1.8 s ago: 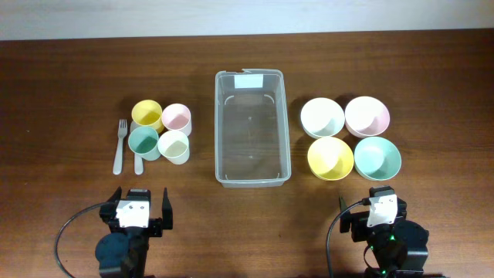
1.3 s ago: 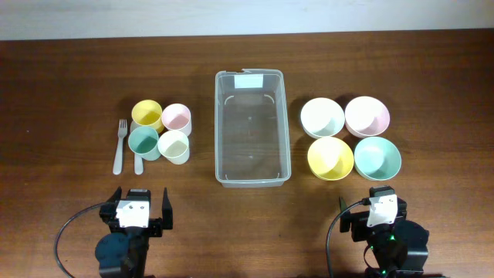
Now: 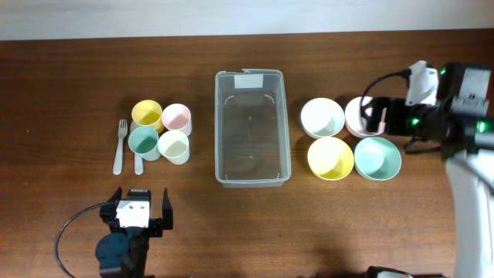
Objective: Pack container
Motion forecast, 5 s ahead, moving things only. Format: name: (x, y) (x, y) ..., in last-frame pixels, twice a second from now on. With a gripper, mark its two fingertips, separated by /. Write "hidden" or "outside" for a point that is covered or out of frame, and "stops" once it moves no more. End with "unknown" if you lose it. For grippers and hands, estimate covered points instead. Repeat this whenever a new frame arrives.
teal bowl: (377, 158) (377, 158) (377, 158) (380, 153) (352, 131) (314, 120) (276, 112) (245, 106) stops
robot's right gripper: (363, 110)/(402, 113) (387, 148)/(411, 163) (381, 165)/(393, 173) (390, 170)/(390, 170) (375, 144)/(375, 144) (270, 87)/(270, 87) (256, 96)/(257, 96) (282, 76)/(288, 78) (383, 100)/(400, 113) (371, 122)/(382, 130) (384, 133)/(384, 133)

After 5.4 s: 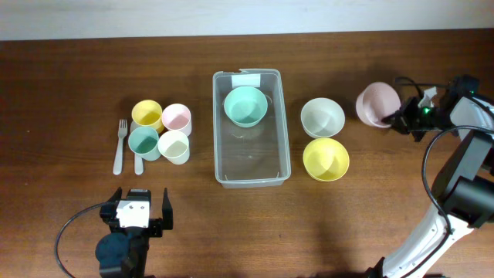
pink bowl: (378, 104) (283, 69) (246, 95) (241, 107) stops
white bowl: (323, 117) (323, 117) (323, 117) (323, 117) (323, 117) (322, 114) (306, 96) (262, 84) (253, 85) (243, 96) (241, 105)
robot's right gripper: (382, 119)/(382, 120) (289, 75)/(289, 75) (260, 95)/(260, 95) (256, 95)/(261, 96) (345, 84)/(358, 89) (331, 117)/(341, 122) (329, 102)/(329, 102) (258, 93)/(258, 93) (271, 84)/(271, 84) (260, 90)/(261, 90) (320, 70)/(327, 73)

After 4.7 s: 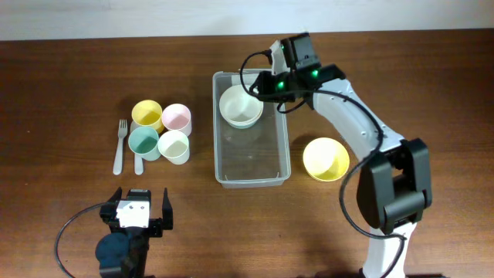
yellow bowl: (326, 159) (326, 159) (321, 154) (316, 125) (282, 86) (238, 90) (242, 103) stops
robot's left gripper: (122, 189)/(164, 190) (122, 189)/(164, 190) (122, 189)/(164, 190) (122, 189)/(164, 190) (122, 189)/(164, 190) (122, 189)/(164, 190) (122, 189)/(164, 190) (122, 189)/(164, 190) (123, 188)/(165, 190) (105, 156)/(152, 157) (111, 94)/(153, 92)
robot's right gripper: (251, 89)/(258, 89) (350, 109)/(362, 114) (335, 165)/(346, 170) (330, 151)/(330, 151) (287, 72)/(287, 72) (257, 99)/(257, 99) (259, 89)/(267, 89) (377, 73)/(393, 77) (418, 66)/(459, 85) stops

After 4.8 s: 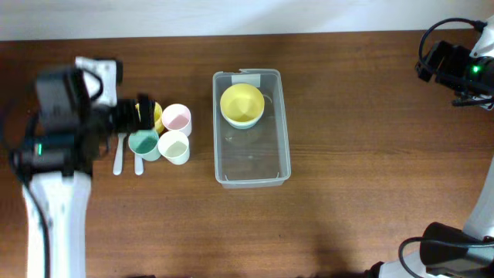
yellow cup: (147, 116) (147, 116) (147, 116) (147, 116) (146, 113) (144, 106) (165, 98) (216, 90) (253, 128) (271, 136) (272, 137)
robot's left gripper: (108, 105)/(152, 104) (108, 111)/(145, 105) (114, 115)/(144, 113) (130, 115)/(154, 116) (128, 114)/(140, 111) (132, 110)/(133, 109) (121, 77)/(121, 77) (201, 87)/(201, 87) (241, 119)/(241, 119) (259, 127)/(259, 127) (256, 125)/(263, 127)

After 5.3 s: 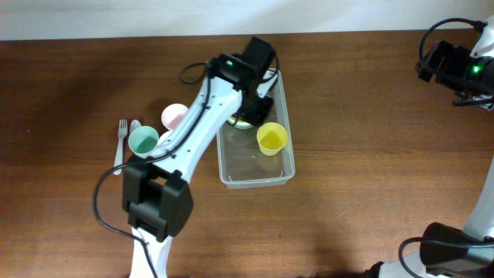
pink cup: (177, 120) (177, 120) (177, 120) (180, 118) (181, 102) (225, 102) (266, 126) (269, 135) stops
robot's left gripper: (248, 114)/(260, 119) (118, 105)/(136, 101) (154, 97)/(170, 99) (172, 116)/(172, 116) (168, 105)/(168, 105) (219, 95)/(219, 95) (255, 120)/(255, 120) (250, 117)/(260, 122) (174, 97)/(185, 99) (131, 138)/(142, 136) (138, 151)/(148, 149)

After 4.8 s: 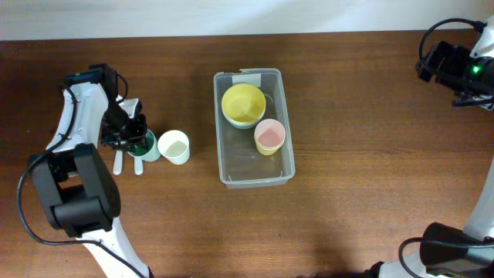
teal cup: (143, 144) (145, 144) (145, 144) (145, 144) (141, 140) (171, 90) (219, 109) (267, 129) (270, 132) stops
robot's left gripper: (137, 151)/(148, 148) (142, 148)/(152, 146) (114, 126)/(134, 123) (119, 146)/(136, 142) (130, 145)/(130, 145) (153, 91)/(153, 91) (230, 114)/(230, 114) (256, 123)/(257, 123) (220, 92)/(236, 99) (143, 125)/(160, 122) (168, 153)/(175, 152)

